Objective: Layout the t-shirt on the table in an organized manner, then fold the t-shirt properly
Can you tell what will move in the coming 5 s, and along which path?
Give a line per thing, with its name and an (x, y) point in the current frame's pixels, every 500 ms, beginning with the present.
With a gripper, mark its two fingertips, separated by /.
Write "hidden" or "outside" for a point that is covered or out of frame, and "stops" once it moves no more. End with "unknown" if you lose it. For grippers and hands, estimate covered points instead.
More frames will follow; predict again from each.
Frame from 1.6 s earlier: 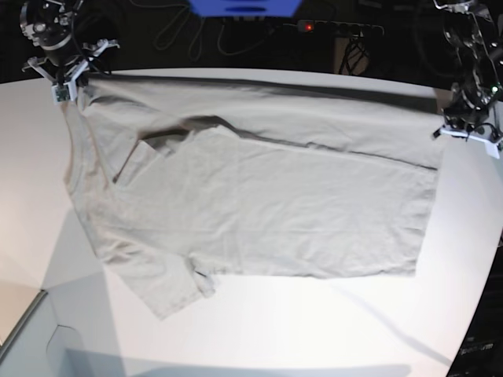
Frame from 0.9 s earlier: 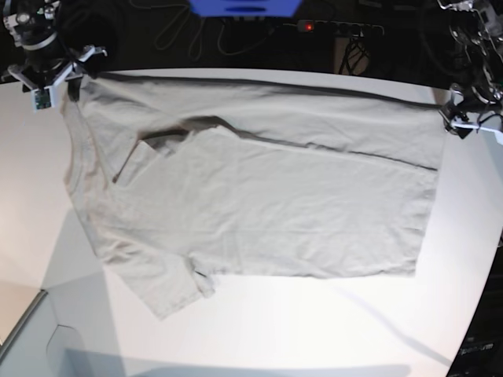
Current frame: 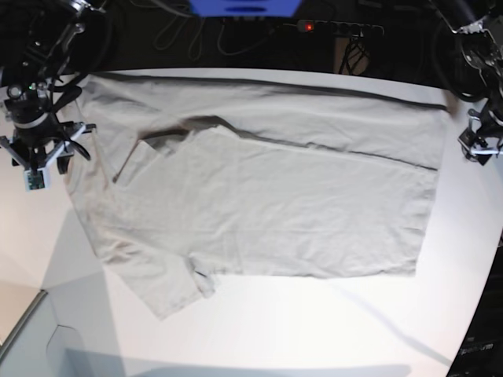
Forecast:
robot's left gripper: (486, 136)/(471, 155) (486, 137)/(471, 156) (489, 145)/(469, 170) (494, 177)/(475, 203) (491, 209)/(468, 235) (473, 229)/(447, 249) (462, 231)/(434, 246) (442, 229)/(413, 238) (435, 234)/(404, 241) (422, 230)/(414, 232) (423, 229)/(422, 229)
robot's right gripper: (64, 170)/(46, 172) (65, 160)/(47, 163) (75, 167)/(57, 170) (94, 212)/(74, 215) (120, 267)/(102, 266) (99, 257)/(81, 253) (108, 236)/(90, 234) (100, 234)/(96, 234) stops

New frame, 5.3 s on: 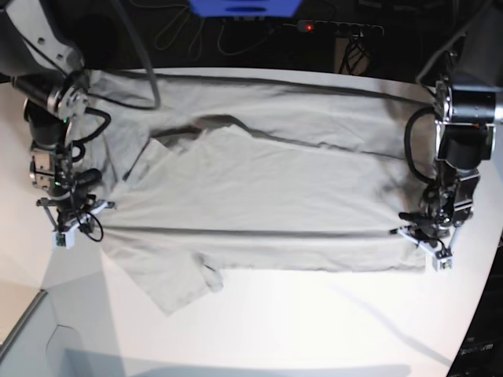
grey t-shirt: (251, 179) (253, 177) (251, 159) (250, 156) stops
robot's left gripper: (421, 236)/(420, 236) (426, 240)/(424, 241) (435, 229)/(433, 229) (430, 197)/(429, 197) (428, 185)/(426, 185) (450, 188)/(423, 197) (458, 203)/(433, 214) (444, 214)/(419, 222) (442, 204)/(417, 213) (437, 212)/(421, 218) (436, 206)/(420, 212)
robot's right gripper: (90, 231)/(88, 230) (86, 234)/(84, 234) (74, 216)/(73, 216) (73, 190)/(72, 189) (86, 183)/(78, 183) (92, 189)/(74, 191) (93, 222)/(75, 223) (101, 224)/(82, 226) stops

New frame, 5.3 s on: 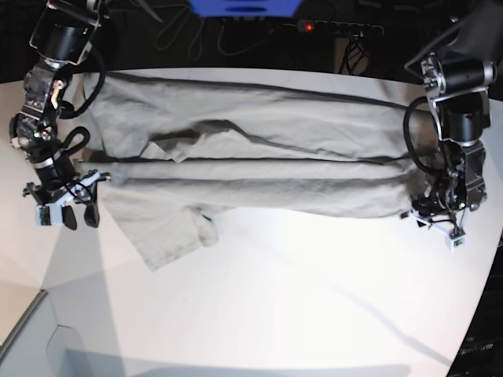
grey t-shirt: (248, 153) (248, 153) (248, 153) (249, 154) (251, 163) (253, 172) (256, 174) (258, 174) (260, 168) (261, 157) (258, 148)
robot's left gripper: (435, 206)/(419, 212) (422, 211)/(421, 211) (422, 211)/(421, 211) (422, 211)/(421, 211) (424, 216)/(423, 216) (433, 247)/(432, 247) (439, 268)/(438, 268) (442, 273)/(441, 273) (447, 253)/(446, 253) (450, 236)/(449, 236) (455, 210)/(454, 211)
robot's right gripper: (97, 225)/(78, 227) (135, 236)/(117, 243) (139, 239)/(119, 245) (131, 224)/(121, 227) (122, 252)/(121, 253) (116, 280)/(114, 281) (101, 274)/(99, 274) (100, 253)/(98, 253) (99, 226)/(97, 227) (91, 211)/(89, 211) (96, 178)/(94, 178)

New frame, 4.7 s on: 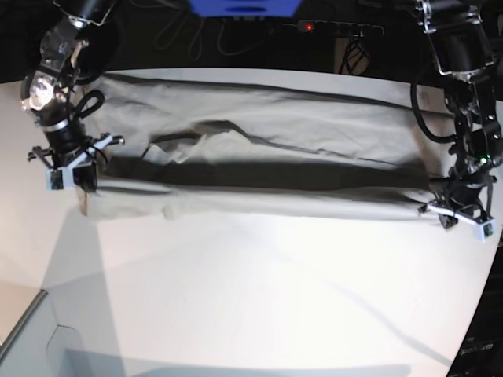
robot's left gripper: (448, 222)/(447, 223) (446, 197)/(446, 197) (453, 183)/(437, 192) (455, 179)/(438, 188) (450, 173)/(434, 182) stops
robot's right gripper: (93, 190)/(92, 190) (101, 165)/(99, 165) (103, 161)/(100, 162) (97, 166)/(83, 168) (117, 182)/(92, 189) (112, 184)/(89, 190) (111, 167)/(86, 175) (123, 147)/(101, 153) (111, 150)/(110, 150) (97, 156)/(95, 157) (102, 128)/(101, 128)

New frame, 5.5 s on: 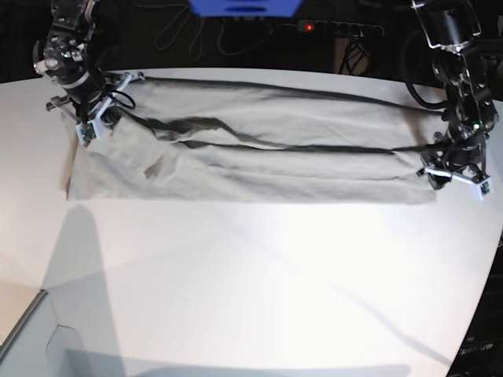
grey t-shirt: (251, 143) (251, 143) (251, 143) (251, 143) (251, 143) (250, 143) (244, 143) (225, 143) (211, 142) (203, 141) (201, 140)
robot's left gripper: (452, 175)/(436, 184) (463, 184)/(435, 198) (481, 148)/(457, 168) (452, 143)/(428, 161) (448, 137)/(424, 155) (426, 145)/(421, 147) (434, 169)/(432, 169) (331, 161)/(328, 160) (261, 151)/(259, 149) (246, 143)/(244, 140) (231, 138)/(229, 136)
robot's right gripper: (115, 117)/(114, 117) (97, 127)/(78, 132) (126, 124)/(106, 128) (128, 125)/(109, 129) (127, 125)/(108, 129) (122, 125)/(104, 129) stops

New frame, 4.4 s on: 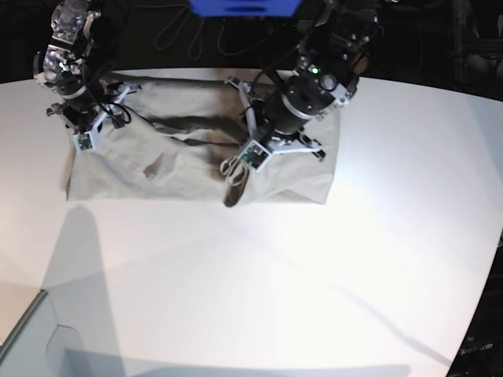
grey t-shirt: (203, 141) (201, 140) (199, 140) (198, 140) (198, 140) (198, 140) (198, 140) (198, 140) (193, 141) (190, 144) (179, 141)
robot's left gripper: (252, 143)/(249, 141) (230, 142)/(228, 140) (239, 161)/(207, 129) (239, 148)/(235, 144) (239, 124)/(238, 122) (245, 164)/(243, 162) (358, 178)/(355, 177) (370, 180)/(367, 179) (371, 180)/(368, 179) (370, 173)/(367, 172) (422, 171)/(418, 170)
robot's right gripper: (122, 124)/(103, 128) (122, 124)/(103, 127) (122, 124)/(103, 128) (98, 147)/(78, 151) (88, 152)/(68, 155) (70, 153)/(44, 152) (88, 150)/(60, 151) (102, 140)/(73, 143) (93, 144)/(66, 146) (97, 149)/(72, 149) (90, 150)/(87, 150)

